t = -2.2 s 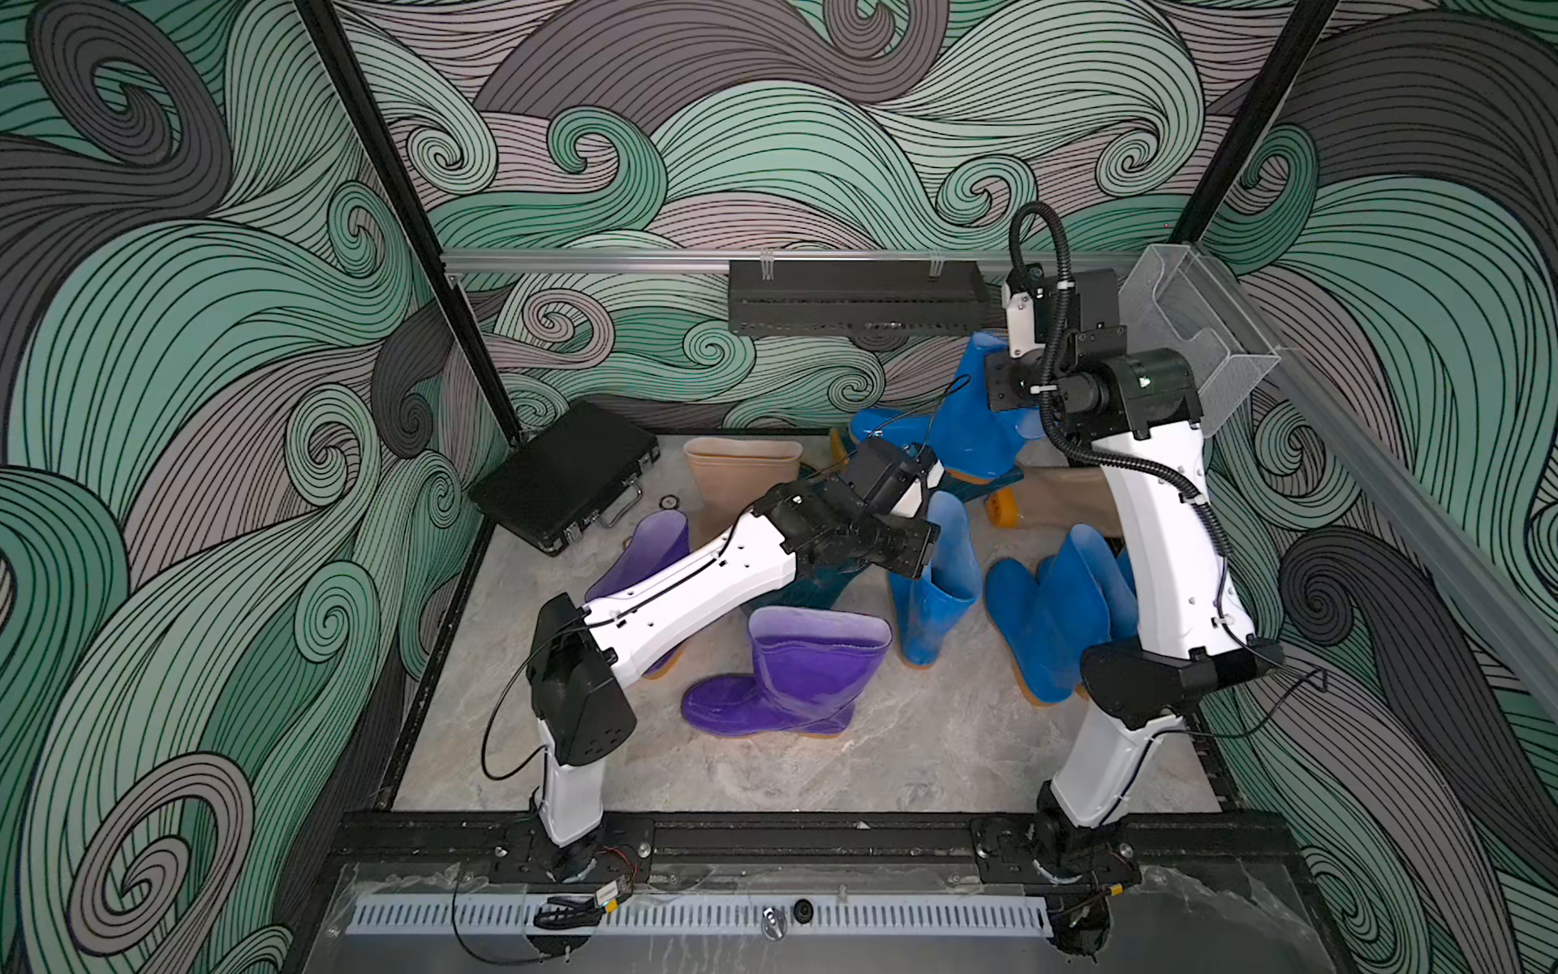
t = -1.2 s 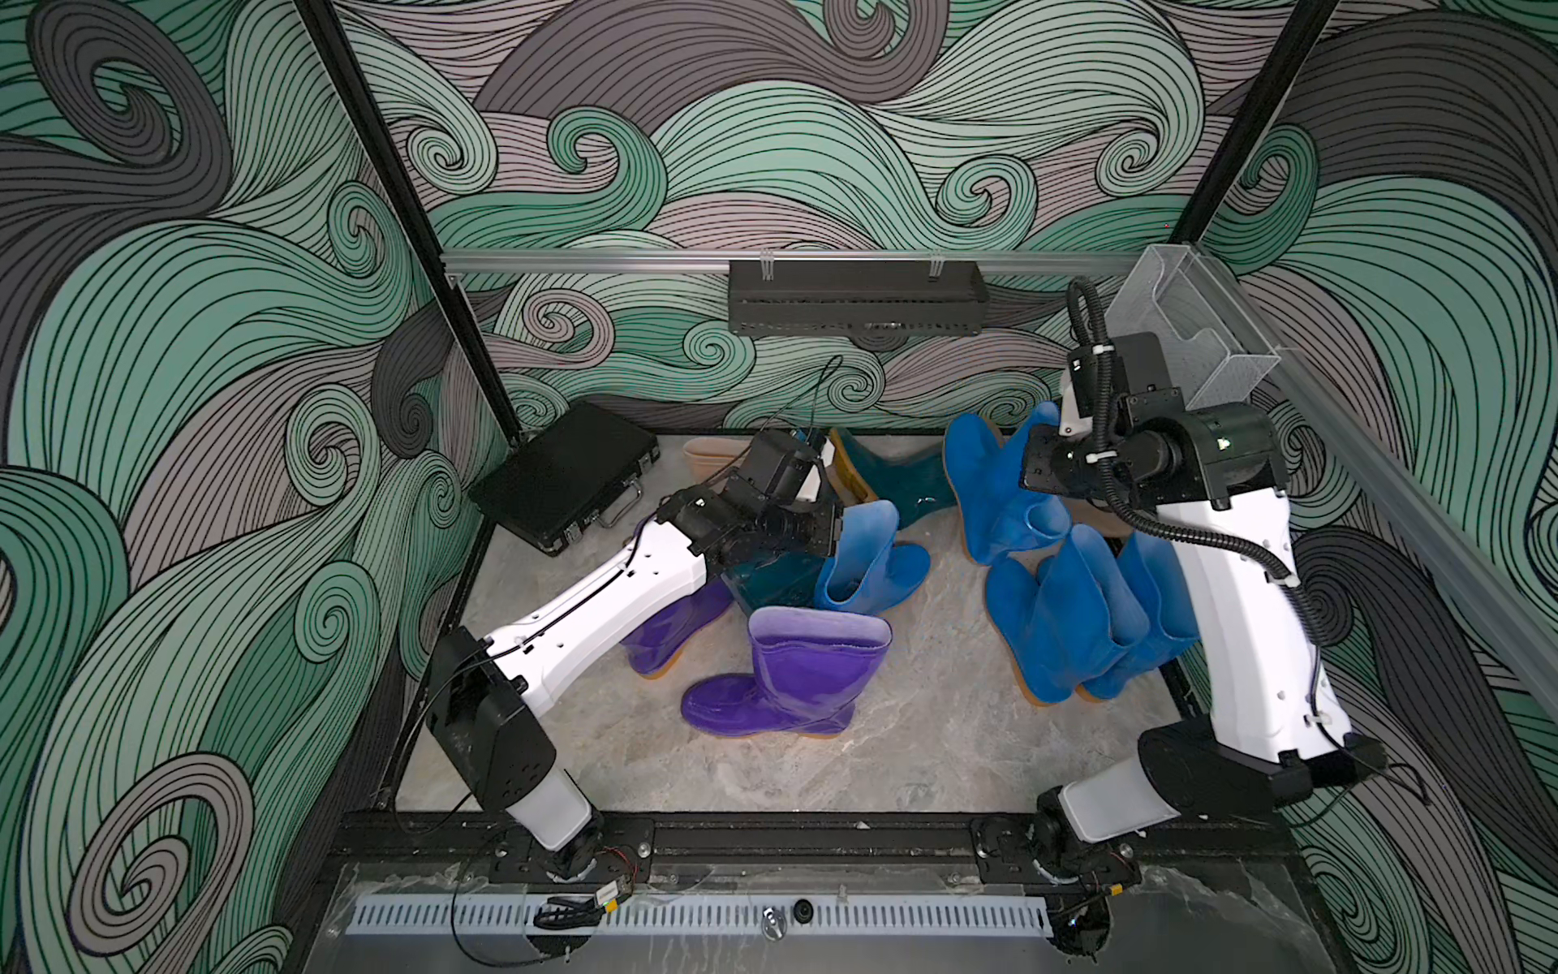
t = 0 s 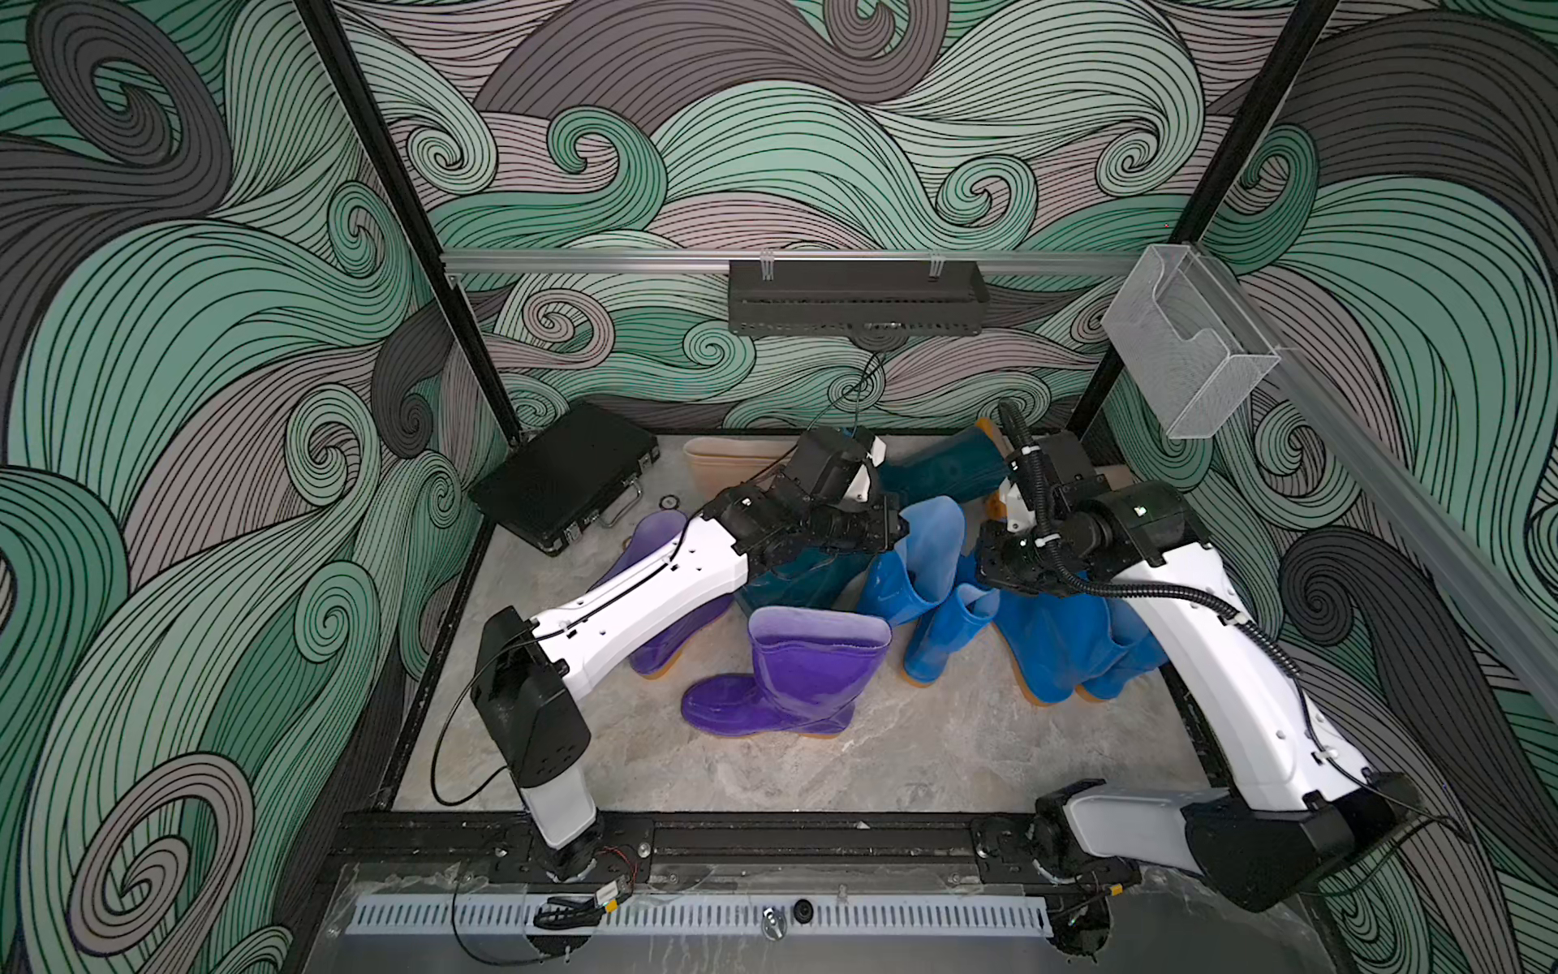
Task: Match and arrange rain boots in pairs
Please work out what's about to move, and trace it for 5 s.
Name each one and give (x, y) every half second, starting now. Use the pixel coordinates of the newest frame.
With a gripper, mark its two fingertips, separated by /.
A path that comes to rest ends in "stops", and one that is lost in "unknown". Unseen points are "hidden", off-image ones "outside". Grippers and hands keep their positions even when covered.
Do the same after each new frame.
blue rain boot: (913, 562) (896, 598) (896, 589) (891, 589) (898, 626) (910, 643) stops
tall blue rain boot: (1064, 618) (1064, 618) (1064, 618) (1064, 618) (1064, 618) (1064, 618) (1064, 618) (1062, 617) (1042, 601) (1025, 587) (1025, 587)
tall blue rain boot: (1142, 616) (1142, 616) (1142, 616) (1142, 616) (1142, 616) (1142, 616) (1142, 616) (1135, 616) (1101, 608) (1074, 600) (1074, 594)
robot's left gripper: (904, 527)/(906, 527) (897, 513)/(925, 513) (836, 485)/(875, 494) (807, 486)/(847, 493) (769, 466)/(809, 470) (768, 476)/(808, 480) (760, 473)/(802, 478) (716, 467)/(759, 470) (689, 468)/(732, 468) (653, 490)/(709, 496) (650, 471)/(705, 484)
robot's right gripper: (977, 573)/(986, 575) (957, 552)/(1017, 575) (910, 558)/(972, 576) (895, 564)/(943, 570) (935, 595)/(939, 595) (938, 589)/(1005, 573) (1068, 549)/(1159, 550) (1094, 573)/(1133, 577) (1041, 552)/(1044, 552) (1035, 532)/(1094, 539) (970, 504)/(1039, 494)

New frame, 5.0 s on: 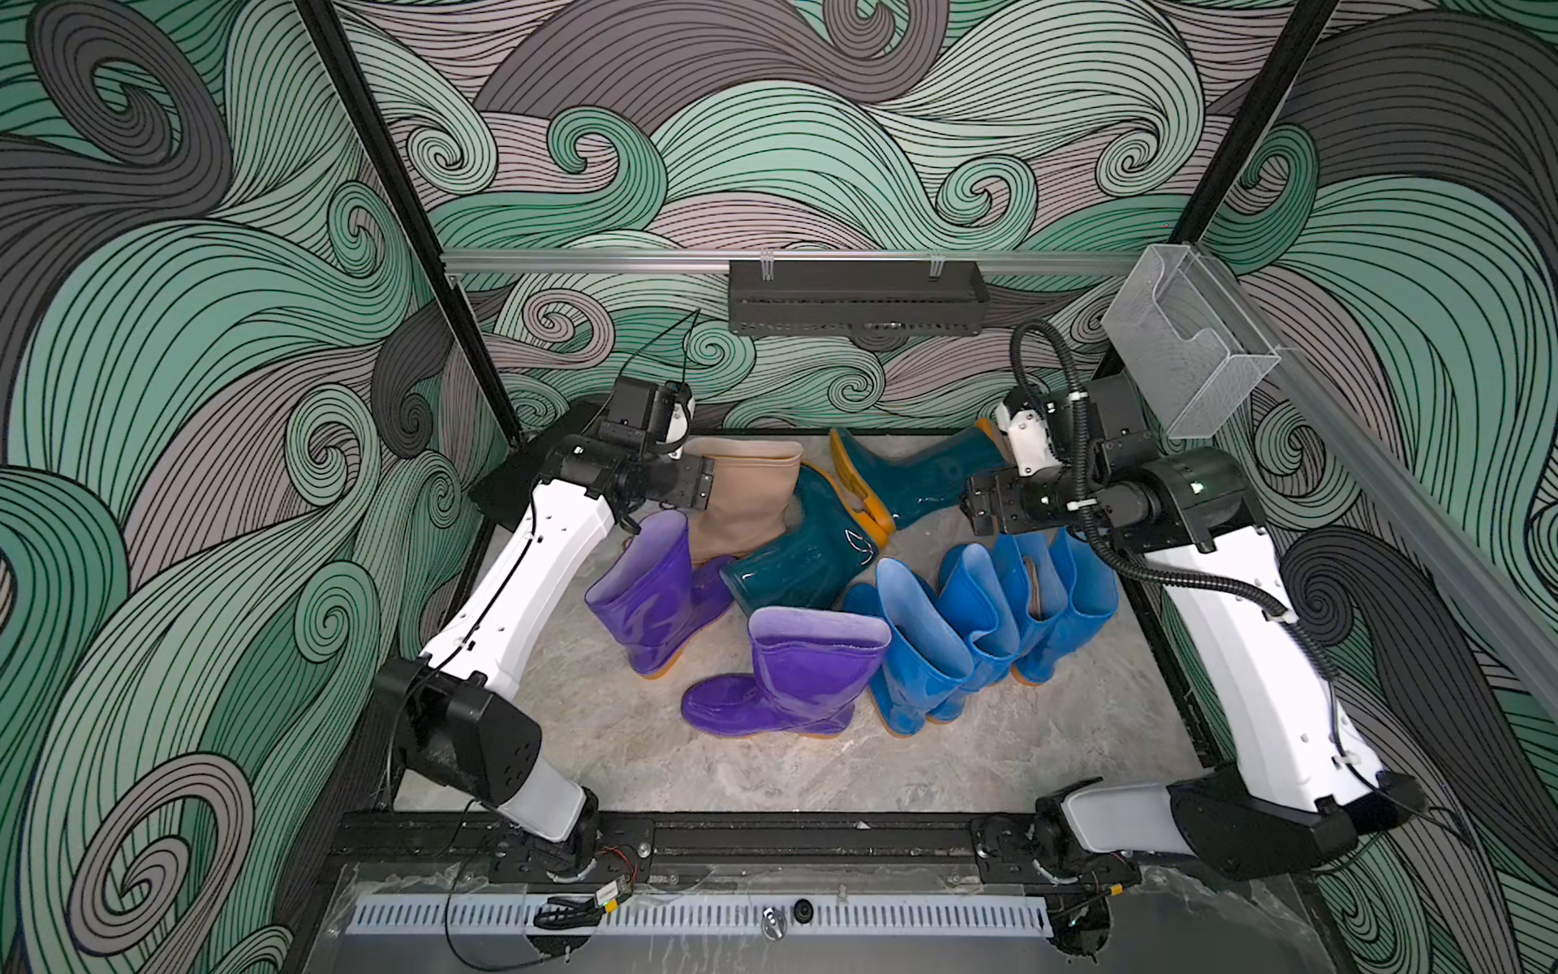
beige rain boot: (740, 497) (740, 497) (737, 496) (732, 489) (729, 461) (720, 452) (738, 465) stops
robot's left gripper: (652, 469)/(706, 481) (623, 477)/(683, 483) (608, 519)/(669, 521) (593, 506)/(655, 505) (592, 473)/(653, 466) (596, 479)/(654, 469) (590, 471)/(647, 458) (612, 439)/(674, 424) (644, 442)/(704, 428) (649, 434)/(709, 420) (650, 424)/(710, 410)
robot's right gripper: (961, 504)/(1029, 492) (802, 473)/(850, 441) (740, 473)/(773, 442) (735, 452)/(736, 451) (730, 423)/(731, 423) (733, 404)/(735, 404) (721, 418)/(729, 422) (723, 366)/(766, 381) (975, 376)/(1024, 406) (1107, 492)/(1129, 545) (1100, 513)/(1096, 564)

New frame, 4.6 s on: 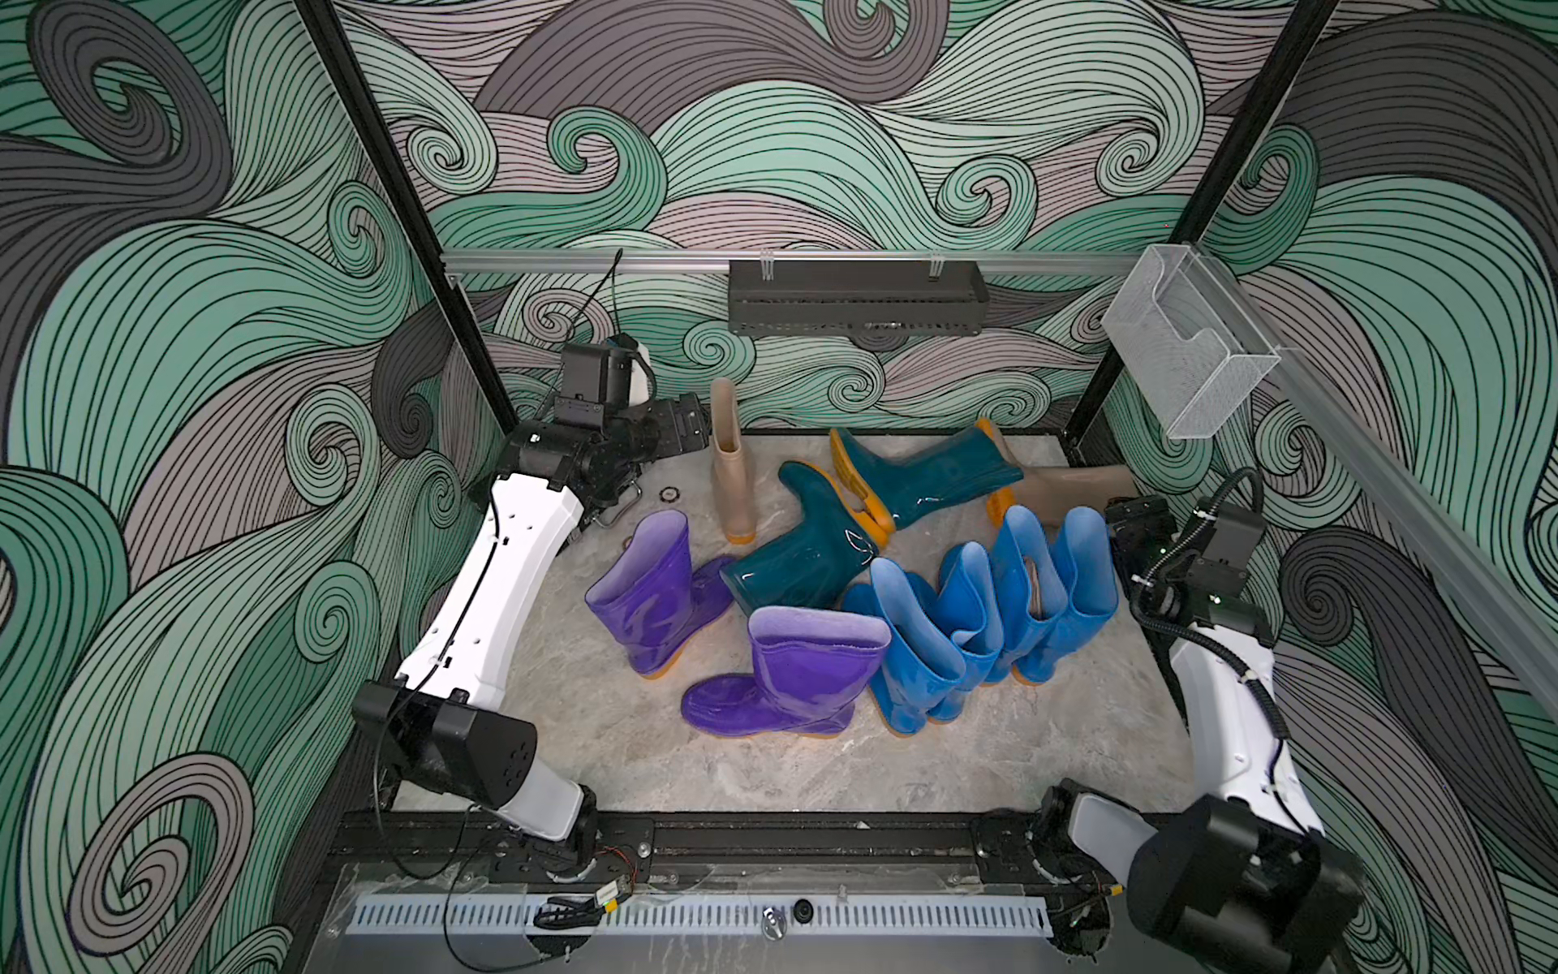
beige rain boot: (733, 465) (733, 465) (733, 465) (733, 465) (733, 465) (733, 465) (732, 466) (719, 470) (684, 470) stops
beige rain boot: (1054, 492) (1053, 487) (1046, 485) (1050, 477) (1050, 423) (885, 360) (787, 399) (761, 365) (725, 356) (739, 374) (753, 403)
robot's left gripper: (650, 434)/(710, 420) (649, 423)/(710, 409) (639, 427)/(701, 413) (635, 436)/(698, 424) (639, 432)/(702, 424) (679, 431)/(737, 428) (693, 428)/(740, 425) (702, 428)/(704, 428) (670, 428)/(672, 427) stops
robot's right gripper: (1113, 501)/(1126, 555) (1095, 510)/(1092, 562) (1058, 501)/(1060, 530) (1059, 497)/(1059, 499) (1038, 422)/(1040, 423) (902, 370)/(904, 370) (823, 396)/(825, 396) (797, 367)/(800, 366) (763, 361)/(765, 360) (762, 366)/(764, 366) (716, 436)/(758, 427)

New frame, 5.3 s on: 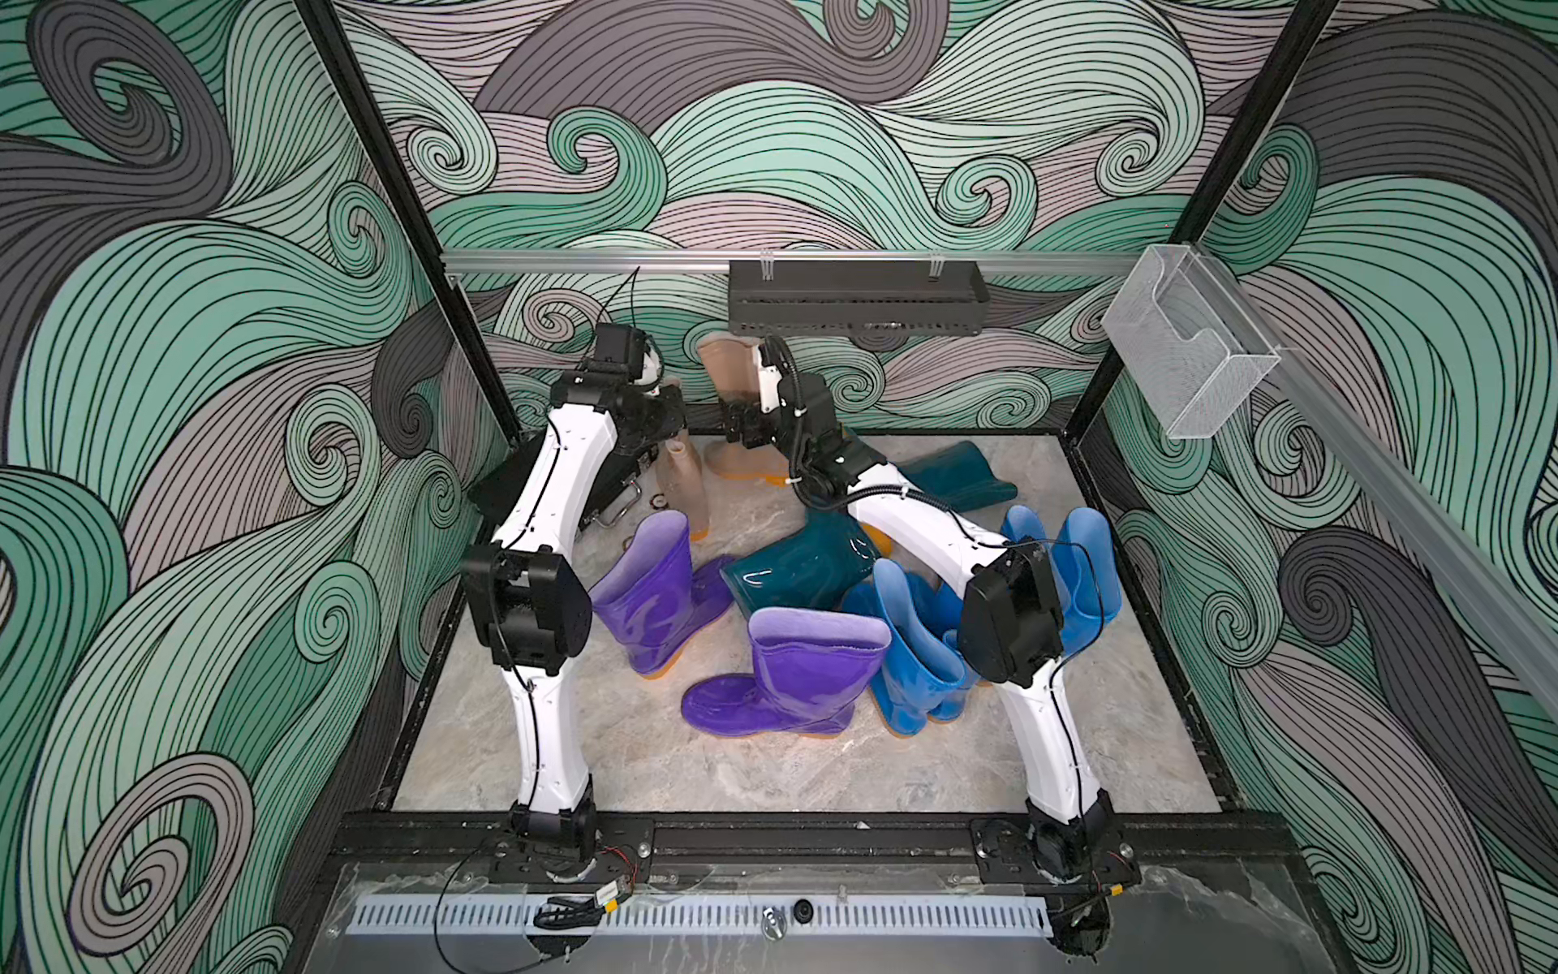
beige rain boot: (740, 412) (738, 430) (738, 431) (725, 438) (735, 445) stops
robot's left gripper: (681, 426)/(682, 425) (683, 426)/(685, 425) (684, 425)/(686, 425) (688, 416)/(690, 416) (695, 420)/(697, 420) (691, 417)/(707, 410) (667, 397)/(711, 388) (704, 402)/(757, 411) (733, 412)/(784, 425) (735, 406)/(785, 421) (722, 420)/(773, 435)
robot's right gripper: (720, 400)/(768, 389) (721, 394)/(770, 370) (720, 402)/(743, 389) (715, 398)/(717, 397) (722, 426)/(725, 426) (711, 411)/(758, 404) (772, 360)/(829, 352) (983, 409)/(1041, 426) (992, 467)/(1048, 485) (990, 461)/(1039, 486) (974, 478)/(1015, 508)

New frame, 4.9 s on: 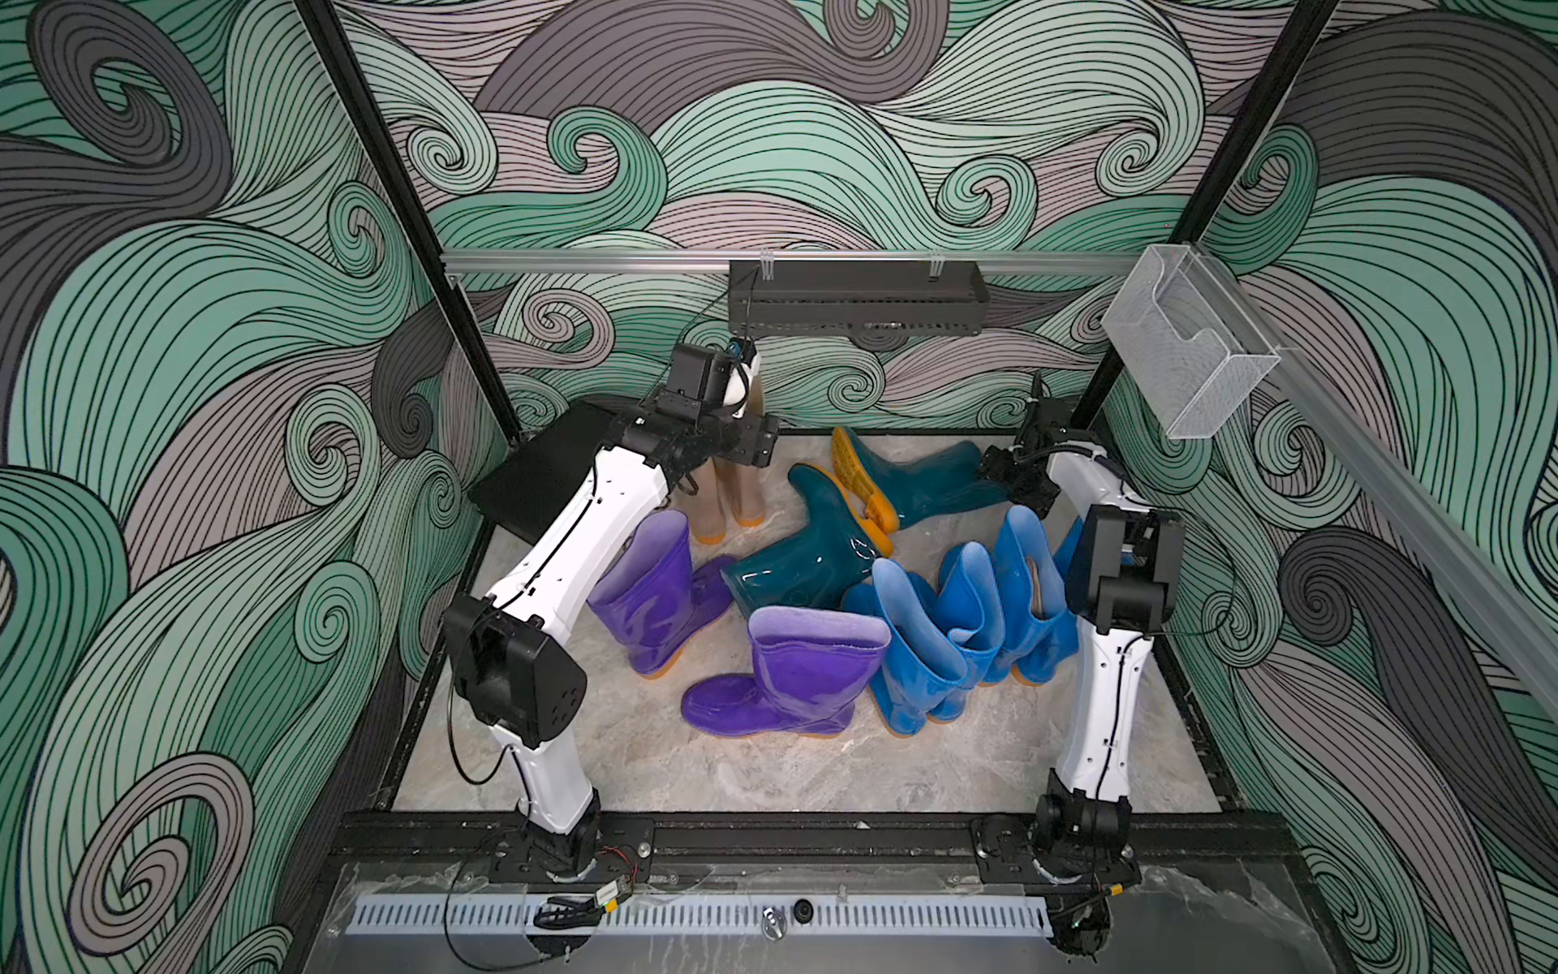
dark teal rain boot: (913, 485) (915, 472) (916, 458) (923, 442) (955, 411) (954, 400) (954, 414) (962, 430) stops
robot's left gripper: (725, 419)/(776, 434) (717, 416)/(768, 430) (713, 418)/(765, 432) (708, 419)/(761, 433) (707, 426)/(759, 441) (698, 426)/(750, 440) (692, 428)/(744, 441) (691, 433)/(744, 444) (702, 447)/(756, 453) (734, 513)/(786, 516) (732, 545)/(780, 547)
robot's right gripper: (977, 478)/(1020, 507) (976, 480)/(1000, 501) (983, 450)/(984, 451) (970, 377)/(971, 378) (984, 344)/(985, 345) (989, 326)/(991, 327) (990, 365)/(991, 365) (969, 380)/(1003, 389) (965, 344)/(1025, 356) (909, 407)/(970, 407) (894, 423)/(952, 419)

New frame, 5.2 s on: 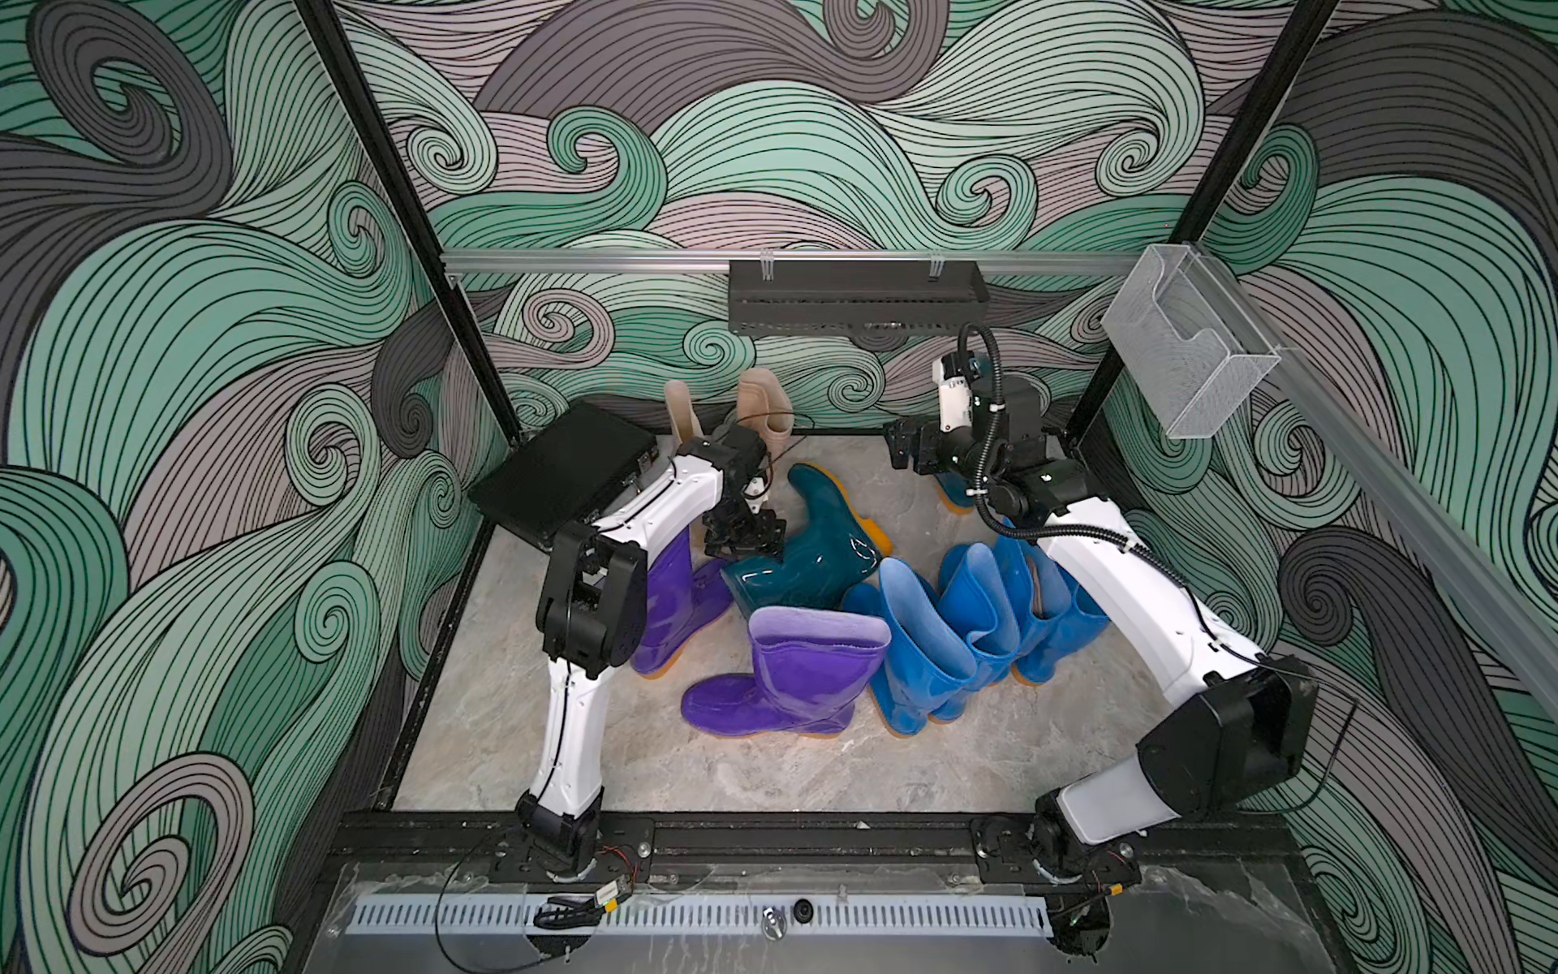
dark teal rain boot: (811, 550) (818, 548) (820, 509) (817, 497) (823, 495) (837, 493) (856, 486) (883, 473) (911, 459) (927, 450) (927, 450)
robot's left gripper: (738, 560)/(781, 562) (764, 563)/(765, 563) (798, 496)/(800, 496) (818, 458)/(819, 458) (822, 456)/(823, 455) (798, 439)/(834, 422) (766, 442)/(807, 432) (750, 443)/(794, 436) (732, 437)/(776, 429) (731, 438)/(774, 430) (715, 442)/(761, 435)
robot's right gripper: (884, 429)/(942, 423) (888, 426)/(945, 419) (871, 450)/(925, 431) (827, 517)/(885, 496) (816, 521)/(861, 519) (851, 484)/(852, 484) (877, 454)/(878, 454) (924, 428)/(926, 428) (959, 421)/(961, 422) (953, 379)/(1011, 385) (953, 399)/(1003, 397)

